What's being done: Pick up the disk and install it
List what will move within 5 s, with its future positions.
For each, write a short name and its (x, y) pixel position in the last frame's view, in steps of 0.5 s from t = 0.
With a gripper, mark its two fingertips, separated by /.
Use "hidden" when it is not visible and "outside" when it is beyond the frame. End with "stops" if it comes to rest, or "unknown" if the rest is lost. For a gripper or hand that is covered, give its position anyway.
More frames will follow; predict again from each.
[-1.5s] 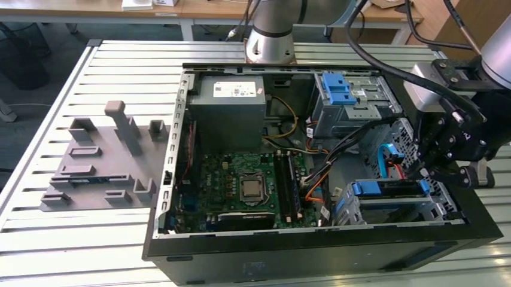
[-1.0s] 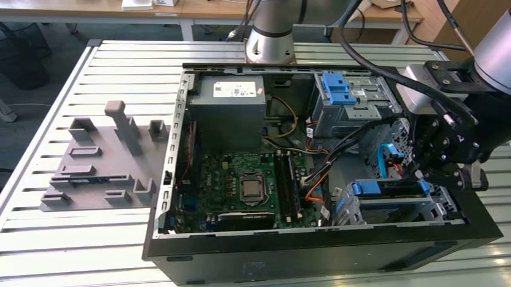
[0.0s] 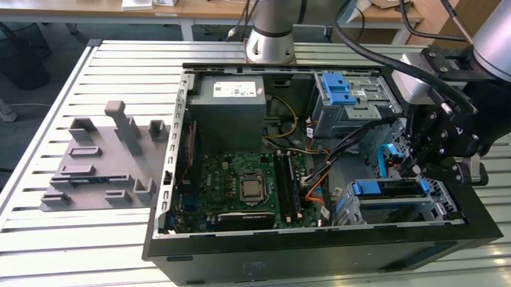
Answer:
black robot gripper: (396, 170)/(399, 174) (396, 167)/(399, 171) (397, 164)/(400, 168) (397, 161)/(400, 165) (396, 158)/(399, 162) (394, 155)/(398, 159) (393, 155)/(397, 159) (392, 156)/(395, 160) (392, 156)/(395, 160) (394, 154)/(397, 158) (393, 150)/(398, 160)

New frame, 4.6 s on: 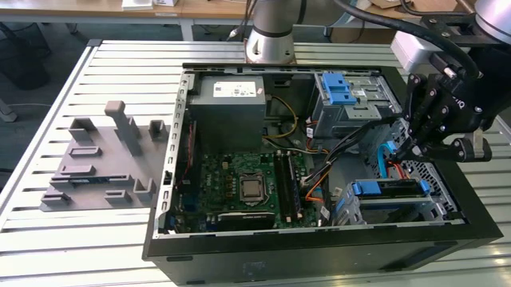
black robot gripper: (394, 154)/(398, 158) (392, 149)/(398, 161) (390, 147)/(397, 163) (388, 149)/(394, 163) (386, 151)/(391, 163) (386, 153)/(390, 162) (386, 155)/(389, 161) (387, 158)/(390, 163) (388, 163)/(391, 168) stops

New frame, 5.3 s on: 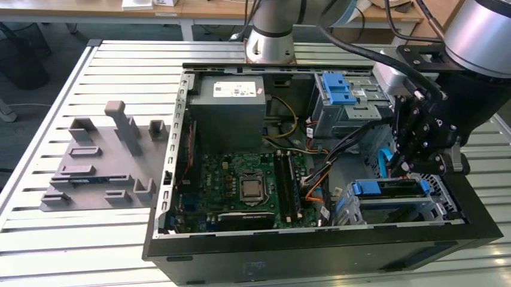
black robot gripper: (386, 167)/(390, 172) (386, 168)/(389, 174) (385, 169)/(388, 175) (384, 172)/(388, 178) (384, 175)/(387, 180) stops

